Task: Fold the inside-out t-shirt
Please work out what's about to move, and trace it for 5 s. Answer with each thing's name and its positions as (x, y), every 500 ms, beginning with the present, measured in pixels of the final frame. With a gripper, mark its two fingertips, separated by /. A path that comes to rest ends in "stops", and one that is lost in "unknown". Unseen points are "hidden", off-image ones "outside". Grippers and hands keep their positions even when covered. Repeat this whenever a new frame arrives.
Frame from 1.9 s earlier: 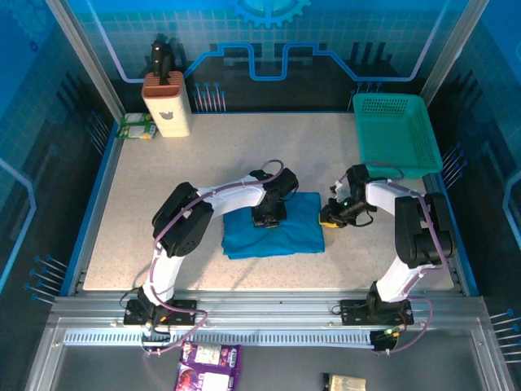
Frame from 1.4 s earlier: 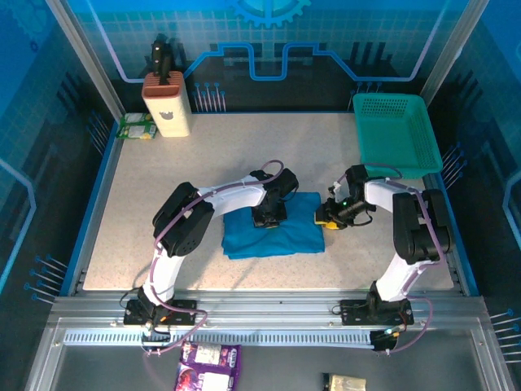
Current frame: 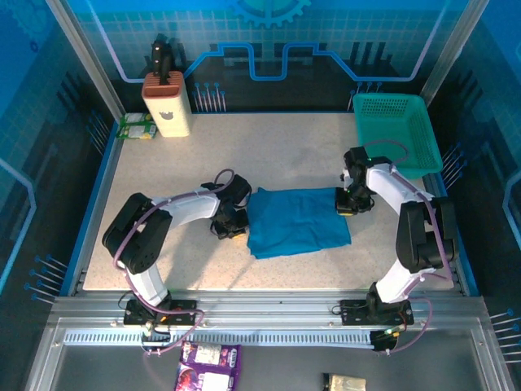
blue t-shirt: (297, 222) (293, 222) (274, 225) (269, 224) (266, 224) stops
robot's left gripper: (239, 235)/(240, 234) (241, 235)/(241, 235) (242, 235)/(242, 235) (242, 235)/(243, 235) (242, 235)/(242, 235) (241, 235)/(241, 234) (236, 234)/(236, 234) (230, 229)/(233, 228) (235, 252)/(243, 248) (245, 254)/(249, 252) (245, 248)/(245, 248)
robot's right gripper: (342, 213)/(343, 213) (328, 209)/(328, 209) (289, 212)/(290, 213) (257, 217)/(257, 217) (246, 216)/(247, 216) (243, 223)/(243, 223) (238, 222)/(242, 224) (260, 211)/(267, 215) (271, 230)/(278, 233) (273, 234)/(281, 238) (273, 240)/(283, 244)

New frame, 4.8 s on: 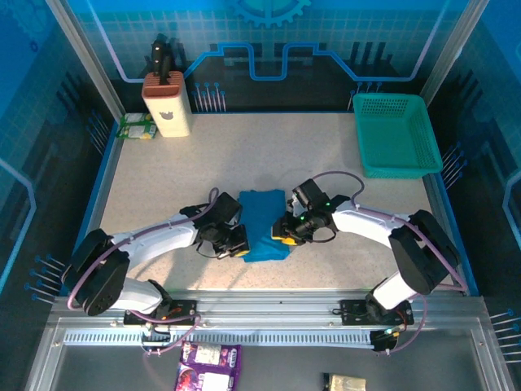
blue t-shirt: (264, 226) (262, 226) (260, 227) (260, 227) (260, 227) (261, 228) (261, 230) (261, 232) (257, 244) (257, 244) (261, 242)
robot's left gripper: (246, 252)/(246, 251) (239, 256)/(239, 256) (238, 257)/(238, 257) (238, 252)/(240, 252) (244, 234)/(248, 233) (238, 236)/(240, 235) (244, 203)/(247, 202) (258, 200)/(261, 199) (281, 209)/(286, 208) (236, 229)/(241, 227) (228, 237)/(231, 236)
robot's right gripper: (274, 237)/(282, 241) (273, 241)/(283, 246) (259, 239)/(264, 241) (262, 246)/(268, 248) (263, 222)/(268, 224) (265, 222)/(271, 224) (268, 199)/(273, 201) (281, 217)/(286, 218) (277, 244)/(283, 246) (268, 214)/(272, 216) (287, 217)/(291, 220)

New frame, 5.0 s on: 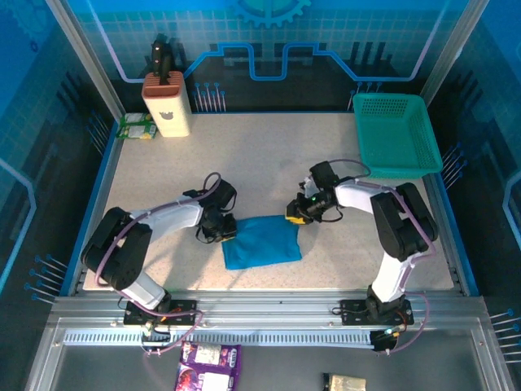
blue t-shirt: (261, 242) (261, 238) (261, 237) (260, 237) (260, 237) (259, 237) (258, 237) (254, 238) (250, 239) stops
robot's left gripper: (228, 237)/(231, 236) (236, 216)/(238, 215) (232, 247)/(234, 247) (232, 247)/(233, 247) (232, 247)/(234, 247) (232, 247)/(234, 247) (231, 248)/(232, 247) (226, 249)/(229, 248) (215, 244)/(220, 242) stops
robot's right gripper: (286, 217)/(291, 220) (289, 218)/(294, 220) (283, 246)/(289, 247) (290, 230)/(306, 234) (286, 231)/(301, 235) (281, 229)/(288, 232) (277, 226)/(278, 226) (276, 229)/(279, 231) (280, 227)/(289, 231) (276, 238)/(288, 241) (275, 239)/(282, 242)

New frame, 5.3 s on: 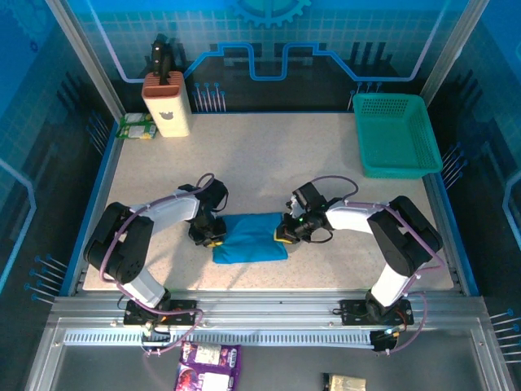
blue t-shirt: (250, 238) (266, 231) (330, 212) (354, 210) (291, 237) (268, 242) (265, 242) (262, 236) stops
robot's left gripper: (214, 244)/(217, 244) (215, 226)/(220, 225) (215, 228)/(219, 226) (213, 227)/(217, 226) (200, 230)/(205, 228) (192, 232)/(198, 229) (231, 242)/(234, 240) (229, 240)/(233, 239) (222, 215)/(231, 211) (227, 220)/(234, 217) (230, 221)/(235, 219)
robot's right gripper: (277, 239)/(278, 239) (294, 226)/(295, 226) (352, 195)/(353, 195) (353, 196)/(354, 196) (265, 244)/(266, 243) (214, 243)/(228, 238) (268, 214)/(278, 217) (288, 222)/(298, 226) (294, 224)/(304, 227) (295, 221)/(297, 221) (294, 216)/(303, 218)

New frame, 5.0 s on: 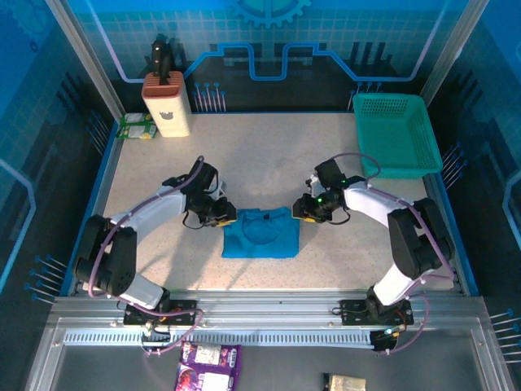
blue t-shirt: (260, 233) (260, 234) (256, 233) (256, 233) (252, 230) (239, 218) (193, 180) (163, 165) (157, 166) stops
robot's left gripper: (230, 222)/(235, 220) (240, 251)/(243, 250) (228, 234)/(236, 231) (214, 234)/(225, 231) (223, 233)/(227, 232) (208, 212)/(208, 212) (160, 172)/(160, 172) (131, 162)/(131, 162) (119, 162)/(128, 162) (129, 156)/(158, 153) (160, 190)/(187, 185)
robot's right gripper: (294, 216)/(303, 218) (272, 215)/(280, 220) (273, 206)/(280, 211) (288, 216)/(296, 222) (290, 217)/(298, 222) (293, 219)/(301, 224) (298, 212)/(305, 217) (301, 213)/(308, 218) (301, 213)/(308, 218) (307, 203)/(330, 209) (336, 194)/(365, 191)

